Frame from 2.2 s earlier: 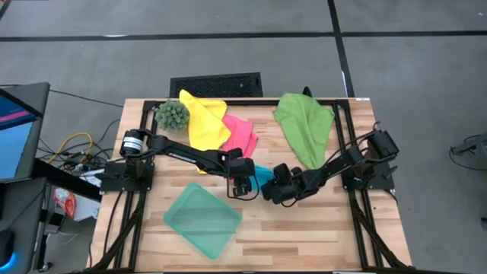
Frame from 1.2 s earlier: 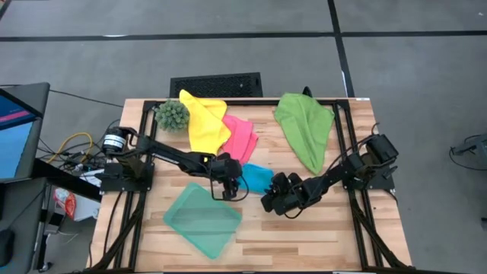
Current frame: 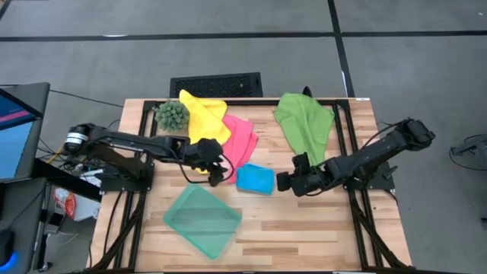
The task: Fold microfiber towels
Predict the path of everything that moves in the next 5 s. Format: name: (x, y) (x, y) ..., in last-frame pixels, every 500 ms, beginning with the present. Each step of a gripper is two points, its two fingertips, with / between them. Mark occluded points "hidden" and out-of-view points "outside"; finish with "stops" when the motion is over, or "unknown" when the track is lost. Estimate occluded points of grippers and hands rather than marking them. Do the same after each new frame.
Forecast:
blue microfiber towel: (255, 179) (255, 179) (253, 178) (248, 178) (244, 179) (238, 180) (221, 191) (206, 208) (204, 210) (206, 215) (214, 218)
translucent green plastic tray: (202, 220) (202, 220) (202, 220) (203, 220) (203, 221) (207, 223) (217, 229) stops
robot's left gripper: (223, 161)/(227, 169) (209, 155)/(215, 164) (206, 155)/(211, 164) (192, 158)/(198, 167) (177, 177)/(184, 183) (191, 194)/(199, 197) (204, 185)/(211, 186) (194, 164)/(201, 166) stops
robot's right gripper: (277, 178)/(287, 176) (270, 185)/(280, 185) (258, 184)/(266, 184) (259, 184)/(260, 184) (256, 180)/(256, 180) (248, 180)/(249, 180) (232, 194)/(232, 194) (219, 219)/(219, 218) (212, 207)/(213, 207) (208, 225)/(209, 225) (219, 224)/(222, 224)

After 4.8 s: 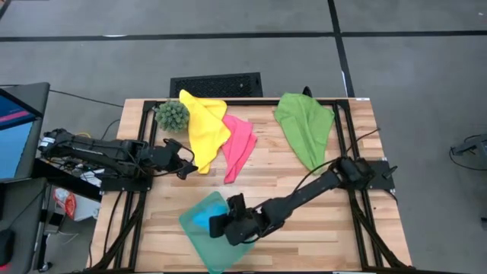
blue microfiber towel: (212, 218) (216, 219) (208, 217) (218, 231) (222, 238) (223, 242) stops
robot's right gripper: (216, 221)/(217, 221) (218, 222)/(220, 221) (214, 223)/(217, 222) (224, 236)/(226, 235) (229, 244)/(233, 243) (233, 252)/(239, 250) (239, 244)/(245, 241) (215, 232)/(219, 227) (215, 234)/(215, 233) (218, 240)/(218, 240) (222, 239)/(222, 239)

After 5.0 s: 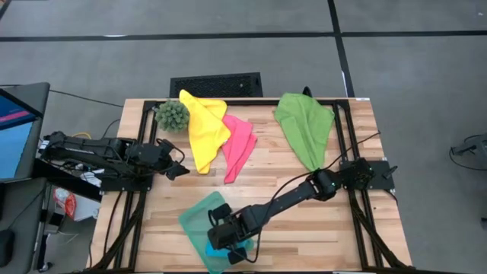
blue microfiber towel: (226, 243) (226, 243) (226, 243) (227, 243) (228, 243) (228, 243) (227, 244) (219, 243) (208, 232) (215, 237) (215, 237)
robot's left gripper: (186, 168)/(190, 171) (186, 173)/(190, 175) (193, 194)/(193, 196) (213, 222)/(211, 233) (225, 223)/(221, 239) (234, 231)/(230, 245) (233, 240)/(231, 246) (223, 244)/(223, 244) (210, 232)/(210, 233) (218, 233)/(213, 240) (200, 236)/(194, 242)
robot's right gripper: (222, 239)/(222, 239) (219, 225)/(219, 225) (248, 201)/(248, 200) (268, 224)/(269, 223) (267, 238)/(268, 237) (266, 241)/(267, 240) (267, 241)/(267, 240) (267, 241)/(267, 240) stops

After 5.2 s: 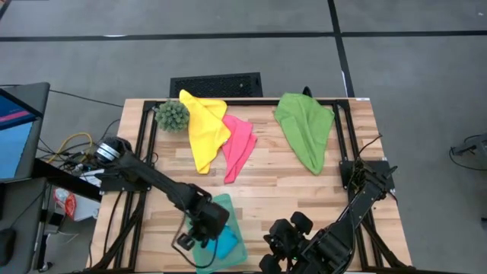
blue microfiber towel: (215, 237) (215, 235) (214, 234) (214, 234) (206, 238) (194, 245) (184, 249) (192, 236) (194, 231) (194, 228) (193, 225)
translucent green plastic tray: (215, 234) (215, 233) (214, 232) (214, 232) (206, 235) (191, 241) (180, 244) (189, 235) (191, 231) (191, 227) (191, 223)
robot's left gripper: (207, 238)/(205, 241) (203, 231)/(202, 232) (200, 194)/(200, 203) (184, 195)/(188, 202) (174, 210)/(178, 216) (174, 212)/(178, 218) (180, 235)/(181, 237) (200, 217)/(200, 217) (177, 186)/(177, 186) (187, 196)/(187, 196) (209, 150)/(211, 152)
robot's right gripper: (265, 237)/(266, 236) (267, 236)/(268, 234) (264, 213)/(267, 208) (248, 190)/(253, 185) (229, 207)/(232, 201) (213, 185)/(216, 180) (259, 178)/(263, 172) (272, 184)/(276, 177) (275, 190)/(278, 182) (273, 184)/(277, 177) (277, 138)/(281, 132)

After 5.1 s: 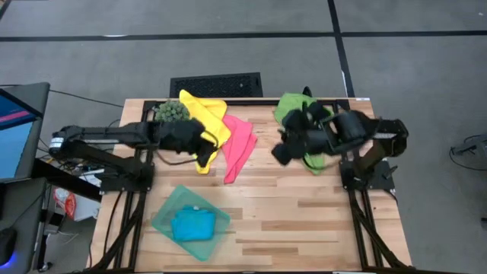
pink microfiber towel: (238, 145) (238, 145) (238, 145) (238, 145) (238, 145) (237, 144) (238, 147) (241, 152) (241, 152) (241, 151) (247, 151)
robot's left gripper: (215, 144)/(218, 148) (225, 152)/(230, 158) (223, 162)/(229, 168) (223, 171)/(229, 177) (223, 174)/(225, 177) (227, 174)/(227, 174) (230, 159)/(230, 160) (230, 151)/(230, 151) (230, 148)/(230, 148) (230, 148)/(230, 148) (226, 147)/(226, 147)
robot's right gripper: (279, 129)/(284, 123) (285, 120)/(290, 116) (292, 120)/(296, 116) (298, 116)/(302, 112) (299, 116)/(303, 112) (283, 122)/(286, 117) (262, 138)/(262, 133) (246, 152)/(246, 146) (241, 158)/(241, 152) (243, 148)/(244, 143) (264, 140)/(264, 140)

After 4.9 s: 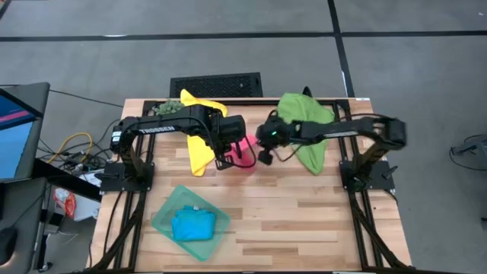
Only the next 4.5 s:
pink microfiber towel: (243, 151) (260, 143) (276, 138) (284, 138) (285, 141) (285, 142) (285, 142) (284, 143) (282, 148) (279, 157)
robot's left gripper: (227, 148)/(227, 148) (229, 130)/(229, 130) (212, 107)/(212, 107) (262, 136)/(262, 138) (272, 139)/(274, 149) (277, 139)/(280, 149) (281, 139)/(282, 139) (270, 139)/(270, 139) (254, 150)/(254, 150) (252, 158)/(252, 158)
robot's right gripper: (256, 142)/(256, 141) (290, 125)/(290, 124) (299, 113)/(300, 112) (299, 135)/(299, 134) (298, 137)/(298, 137) (298, 138)/(299, 137) (297, 137)/(298, 136) (298, 138)/(299, 137) (303, 146)/(304, 144) (298, 157)/(299, 155)

